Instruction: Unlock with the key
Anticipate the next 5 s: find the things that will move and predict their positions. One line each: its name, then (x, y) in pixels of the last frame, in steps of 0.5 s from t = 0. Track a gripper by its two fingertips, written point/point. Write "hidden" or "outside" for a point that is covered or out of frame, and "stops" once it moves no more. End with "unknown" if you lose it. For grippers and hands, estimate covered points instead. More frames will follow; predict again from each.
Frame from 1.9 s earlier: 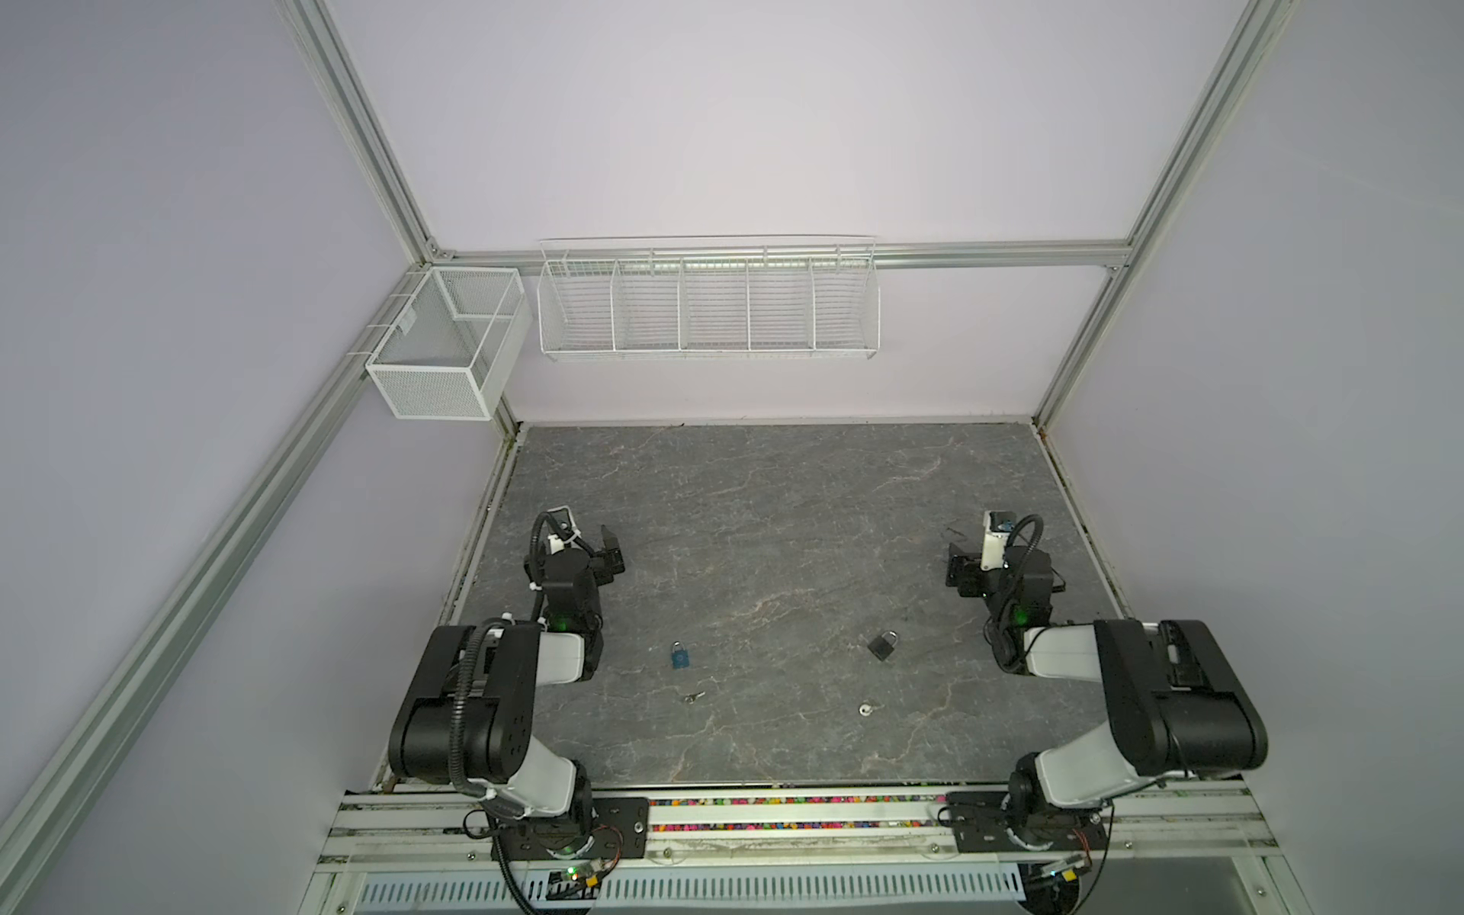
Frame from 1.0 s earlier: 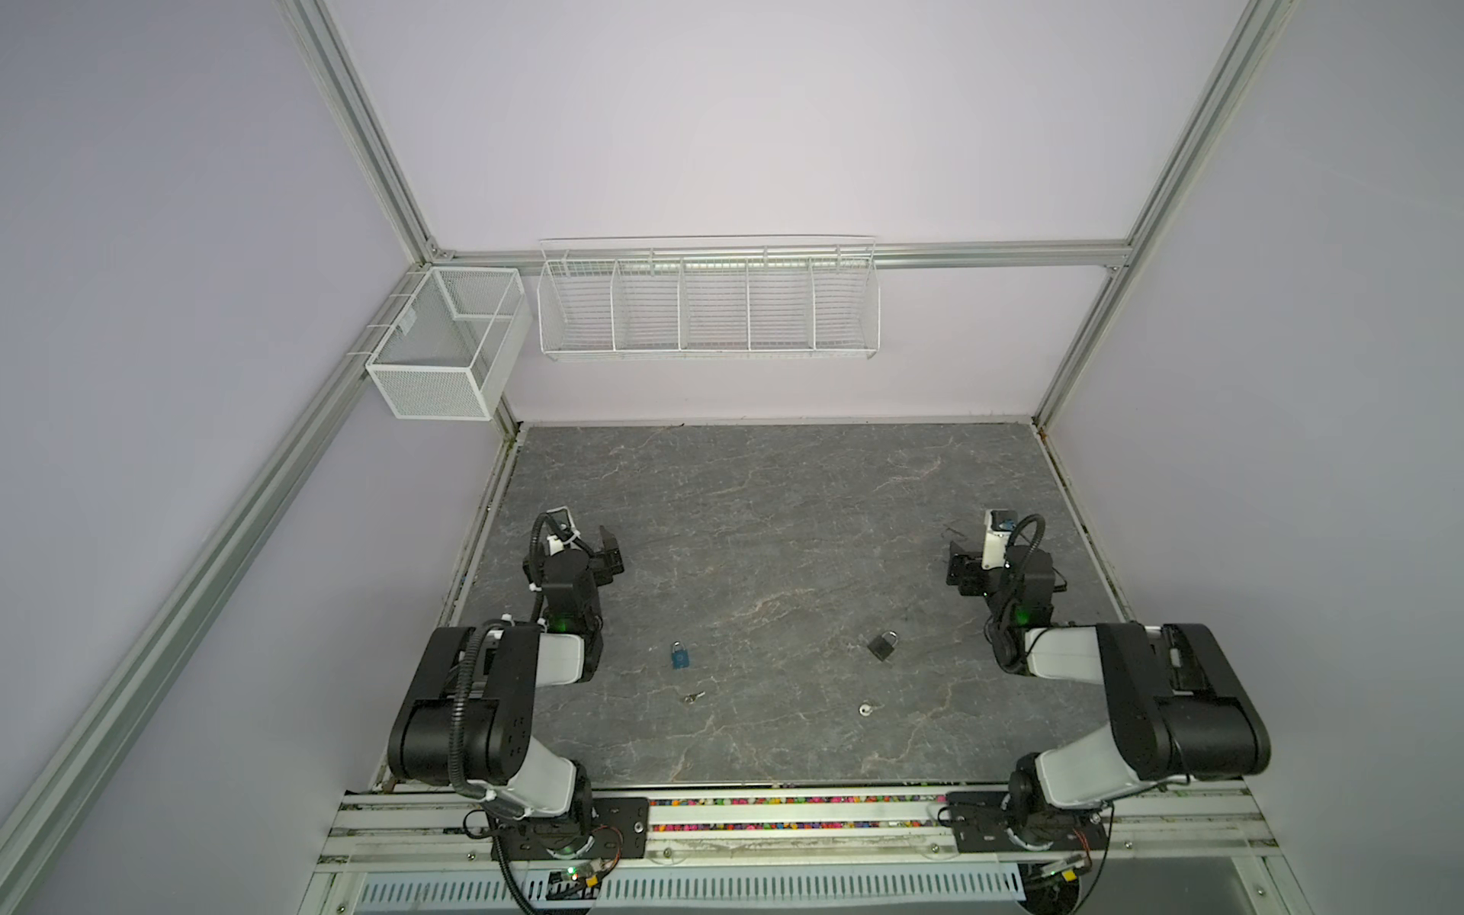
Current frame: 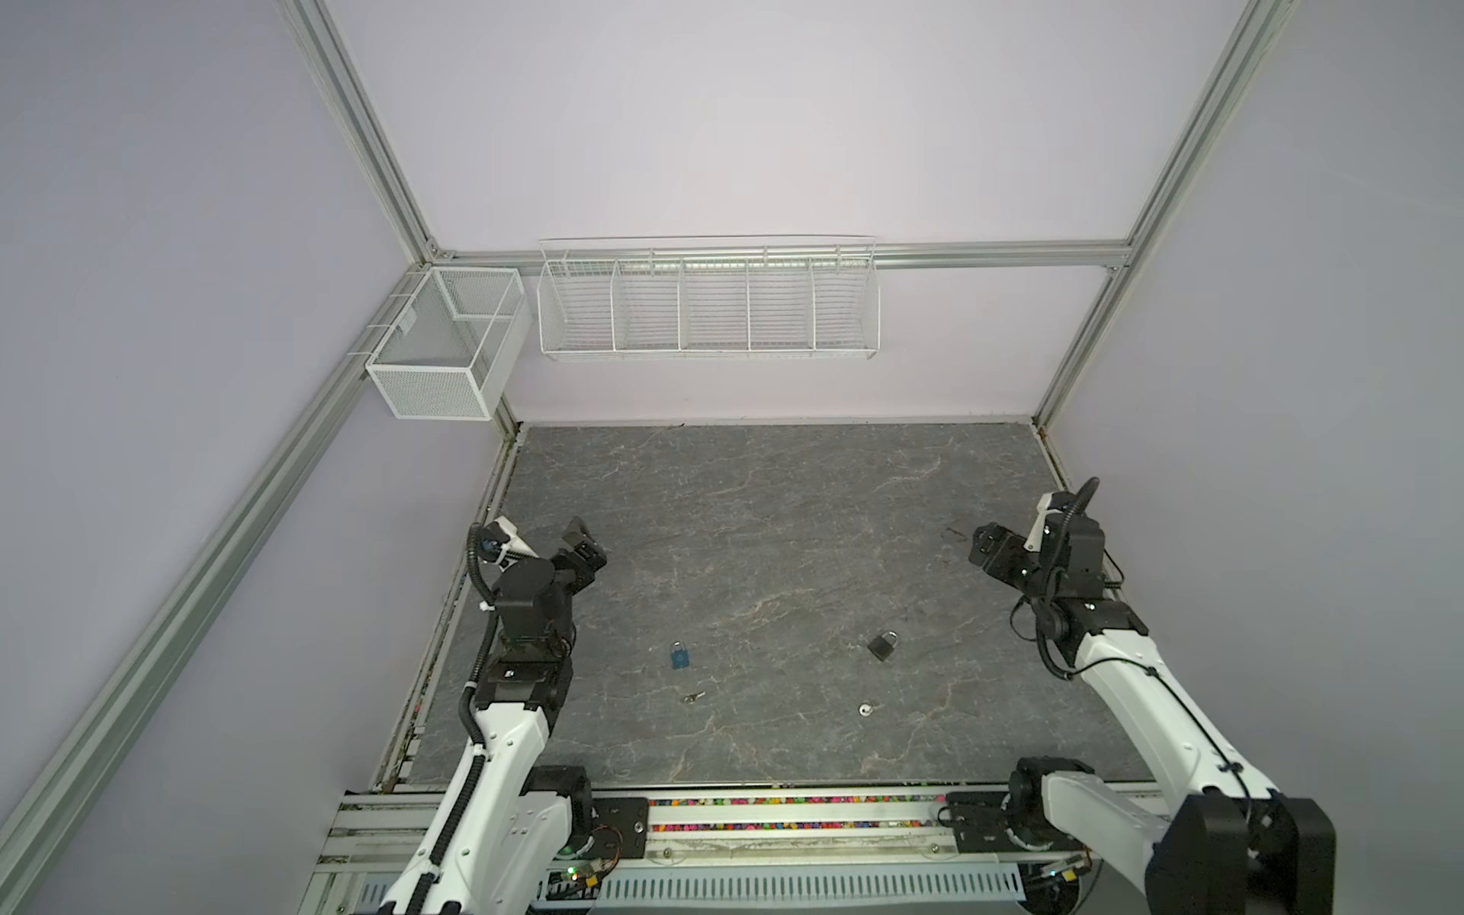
left gripper: (574, 519)/(602, 551) (644, 547)/(653, 583) (714, 591)/(720, 614) (741, 605)/(748, 624) (745, 605)/(752, 624) (740, 602)/(747, 622) (740, 603)/(747, 622) (747, 608)/(754, 627) stops
right gripper: (972, 549)/(991, 524) (909, 581)/(927, 560) (861, 653)/(876, 630) (851, 703)/(861, 678) (852, 718)/(861, 696) (846, 715)/(855, 695) (840, 714)/(849, 693) (846, 723)/(849, 698) (846, 726)/(846, 700) (833, 722)/(833, 697) (832, 724)/(832, 699)

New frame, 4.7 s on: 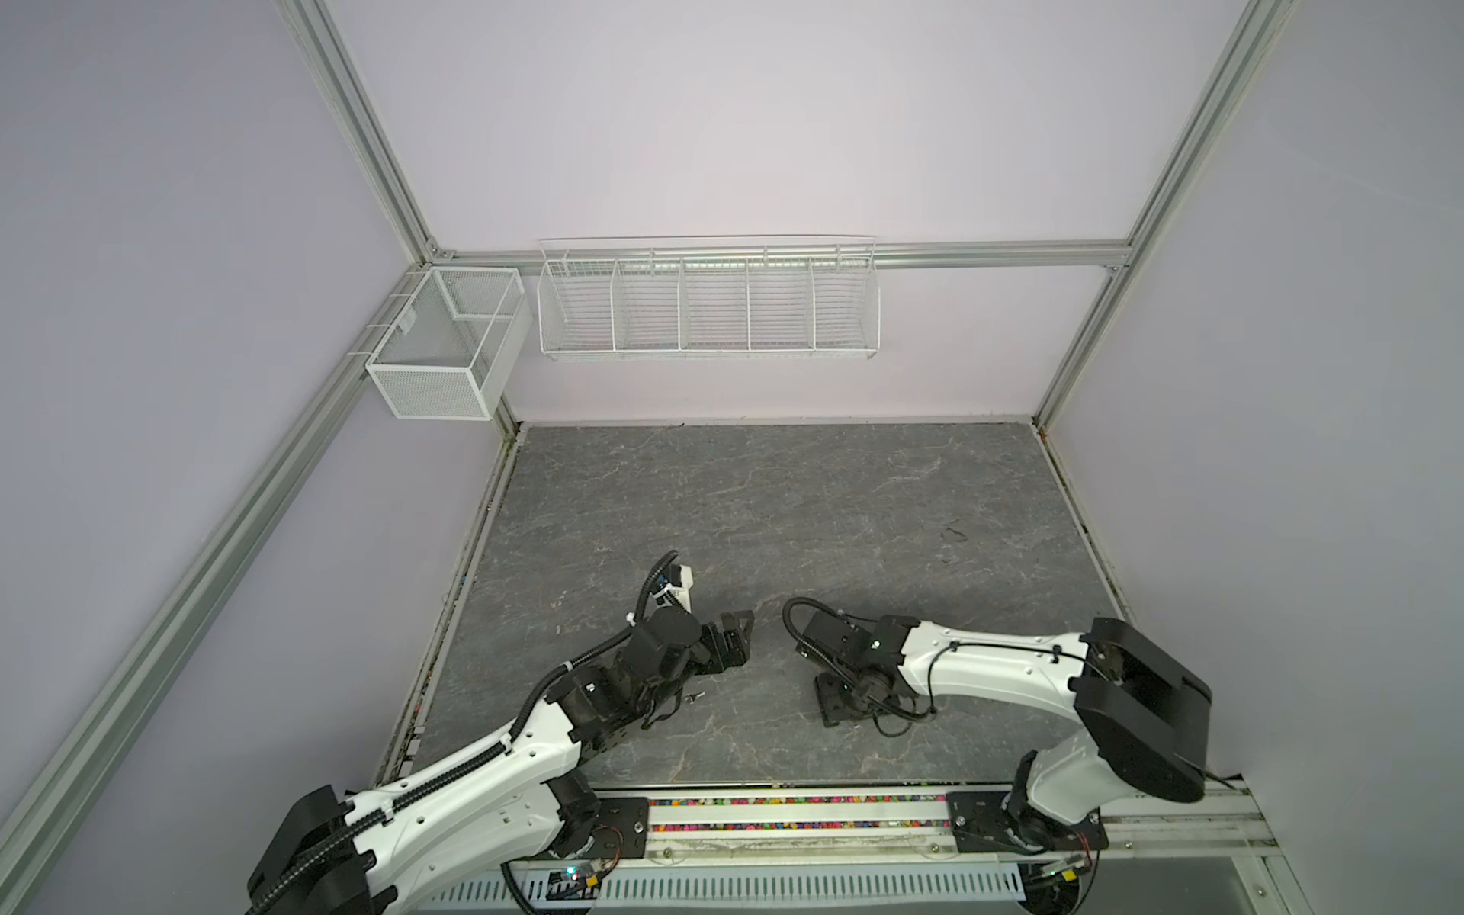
right gripper: (828, 721)/(828, 695) (834, 726)/(834, 700) (846, 729)/(846, 704) (846, 728)/(847, 705) (841, 724)/(843, 705) (847, 722)/(849, 705) (862, 720)/(864, 707) (861, 719)/(863, 709) (853, 711)/(855, 704) (846, 704)/(848, 697) (840, 697)/(843, 690)

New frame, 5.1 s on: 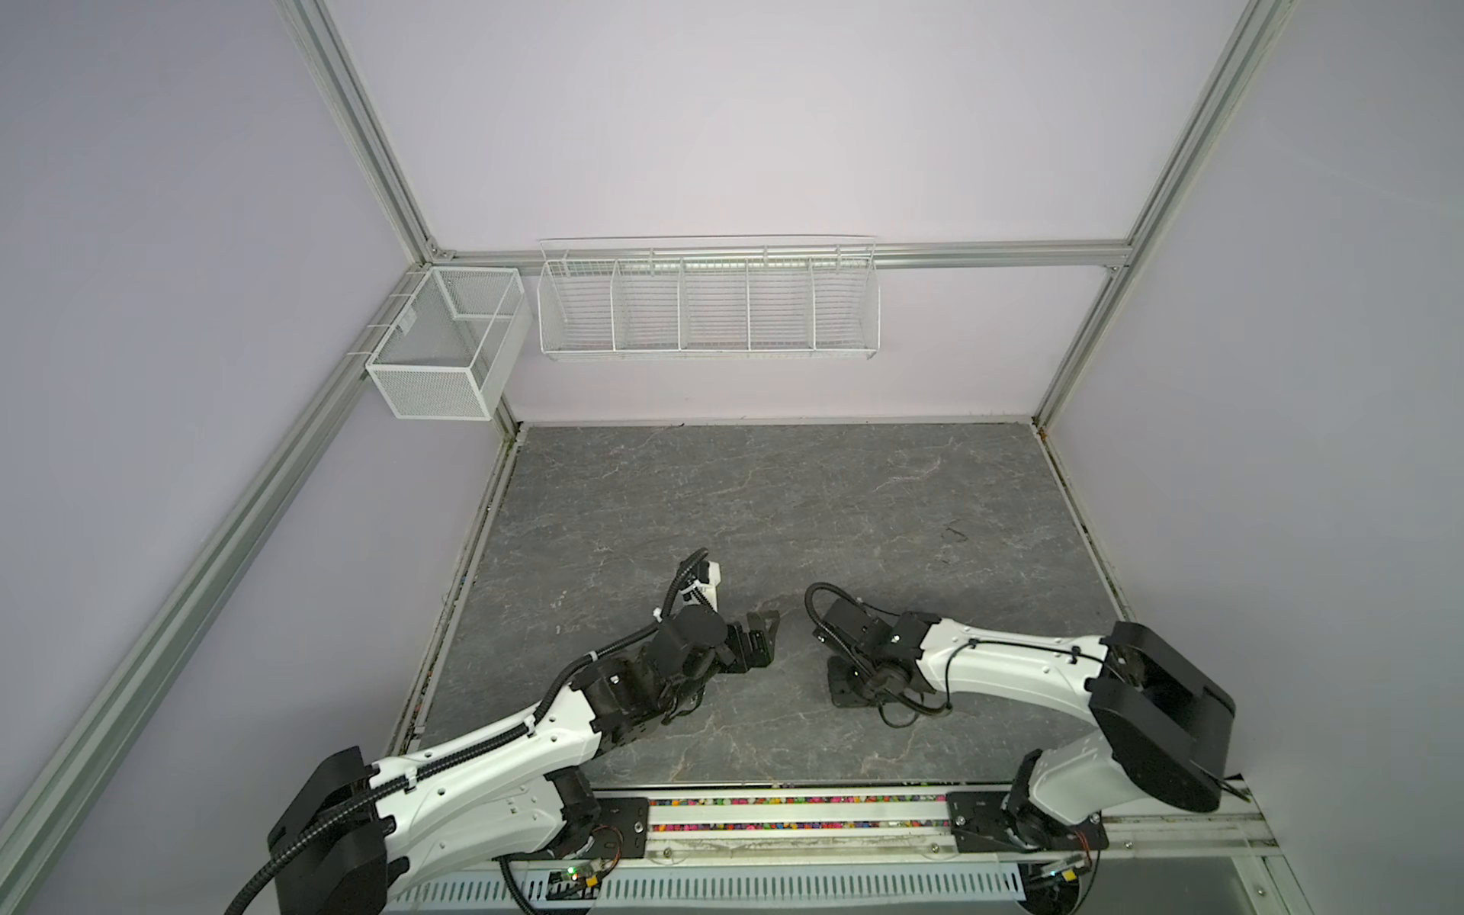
silver key with ring: hidden hidden hidden (821, 597) (825, 591) (826, 587) (818, 576) (808, 545) (815, 518) stops
left gripper: (773, 608)/(780, 624) (773, 602)/(780, 618) (769, 586)/(778, 602) (808, 551)/(814, 570) (816, 558)/(821, 573) (821, 563)/(825, 574) (815, 555)/(818, 564) (808, 522)/(810, 531) (820, 496)/(822, 503) (833, 494)/(835, 501) (837, 492)/(839, 499)
right gripper: (839, 695)/(842, 689) (837, 691)/(839, 684) (833, 659)/(835, 652) (826, 604)/(828, 599) (827, 599)/(831, 593) (827, 597)/(833, 589) (825, 592)/(834, 584) (827, 571)/(841, 562) (829, 545)/(841, 533) (819, 535)/(828, 522) (817, 533)/(830, 519)

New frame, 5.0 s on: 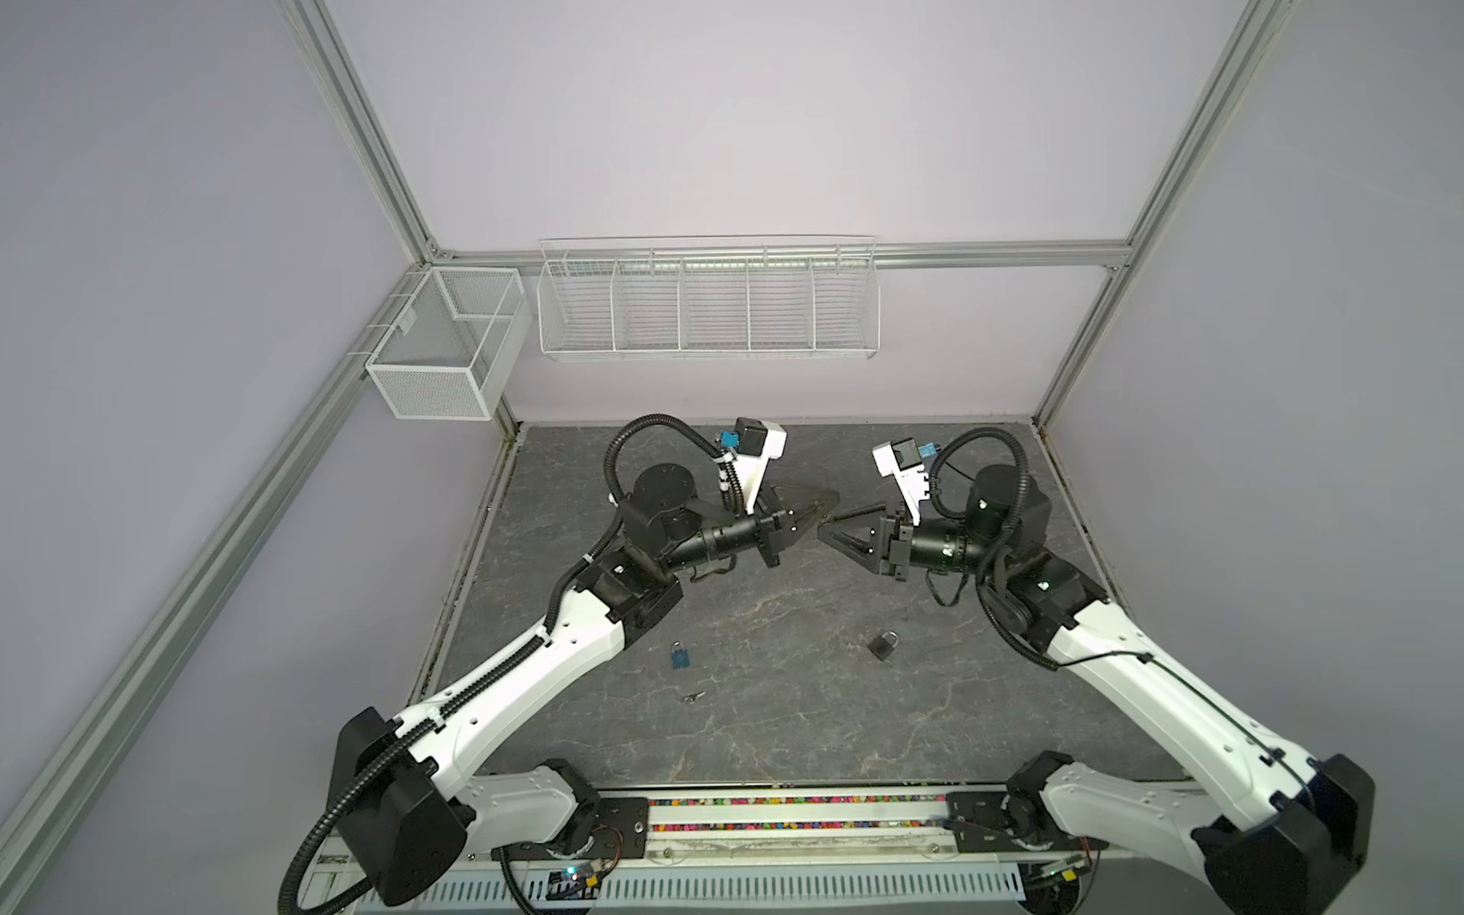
silver key with ring: (826, 515) (826, 515) (826, 515) (829, 517) (835, 519) (879, 529) (934, 557) (954, 586) (959, 592) (960, 592) (948, 594)
left gripper: (837, 492)/(839, 499) (839, 492)/(842, 499) (840, 492)/(842, 499) (842, 491)/(845, 498) (835, 483)/(848, 495) (832, 507)/(855, 524) (865, 596)/(884, 589) (886, 658)/(914, 630) (886, 662)/(911, 639) (881, 657)/(903, 642) (857, 656)/(873, 647)
right gripper: (817, 533)/(830, 519) (821, 529)/(830, 515) (823, 528)/(830, 518) (824, 528)/(830, 520) (830, 529)/(834, 523) (876, 540)/(878, 536) (931, 568)/(934, 564) (952, 594)/(954, 589) (957, 600)/(959, 596) (958, 602)/(960, 597) (945, 602)/(948, 598)

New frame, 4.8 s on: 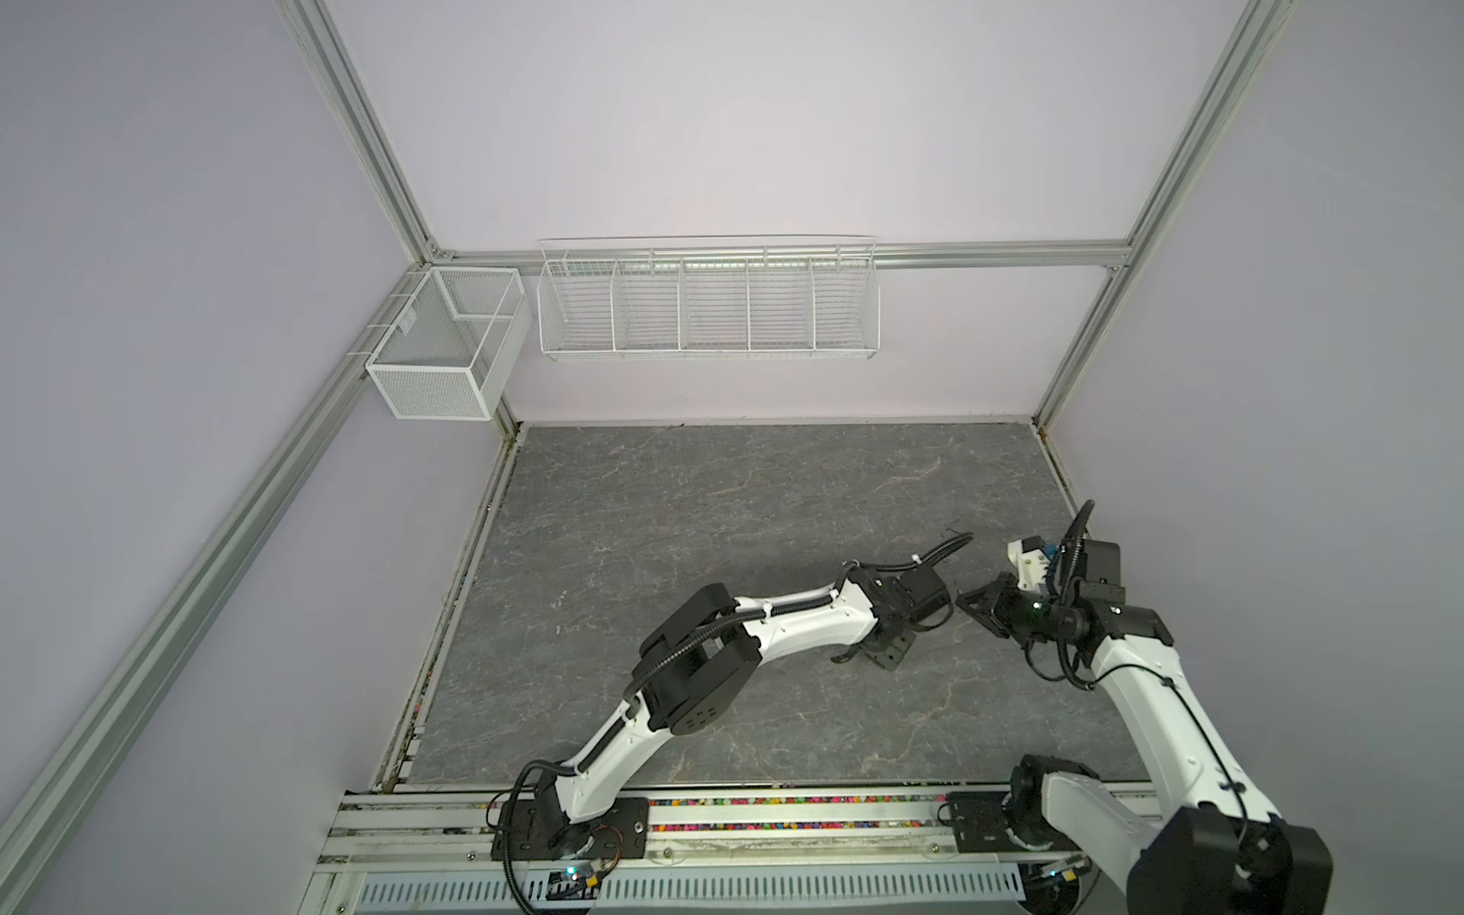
silver key with ring: (958, 592) (926, 597) (913, 599) (911, 599) (909, 599) (906, 602) (891, 604) (868, 608) (816, 595) (803, 576) (794, 572)
left gripper: (878, 654)/(894, 645) (814, 659)/(830, 650) (805, 657)/(821, 647) (810, 657)/(826, 647) (813, 655)/(829, 646) (817, 654)/(833, 645) (816, 632)/(832, 623) (815, 591)/(830, 581) (799, 573)/(815, 564) (792, 565)/(808, 556) (783, 563)/(799, 554)
right gripper: (956, 602)/(958, 597) (924, 604)/(926, 599) (910, 606)/(913, 602) (909, 608)/(911, 603) (907, 608)/(909, 604) (904, 611)/(906, 606) (890, 614)/(892, 609) (868, 620)/(871, 615) (816, 607)/(818, 602) (803, 585)/(808, 580) (794, 581)/(799, 577)

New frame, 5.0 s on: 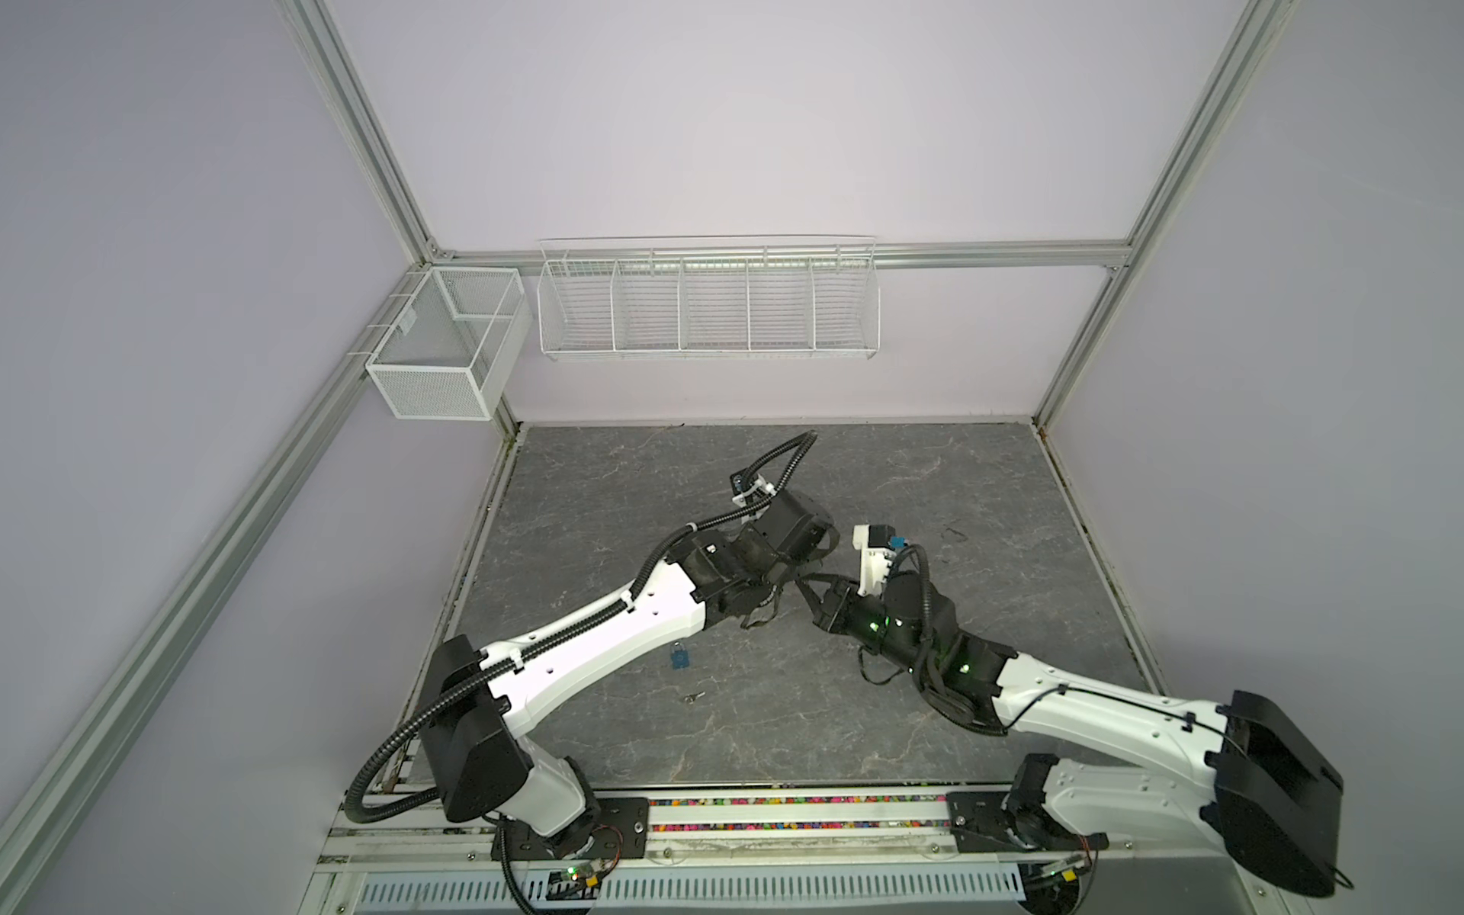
silver key with ring: (794, 572) (791, 572) (791, 572) (791, 569) (790, 567) (785, 561) (783, 554) (785, 548) (786, 542) (793, 547) (791, 556)
left gripper: (782, 563)/(798, 554) (780, 563)/(796, 554) (778, 563)/(794, 554) (778, 560)/(794, 551) (777, 558)/(793, 548) (770, 552)/(786, 543) stops
right gripper: (794, 581)/(798, 576) (791, 579)/(796, 574) (794, 579)/(798, 574) (793, 576)/(798, 571) (790, 574)/(795, 569) (785, 568)/(790, 564) (783, 560)/(788, 556) (786, 555)/(790, 550) (788, 549)/(793, 544) (796, 554)/(800, 549) (794, 563)/(798, 558)

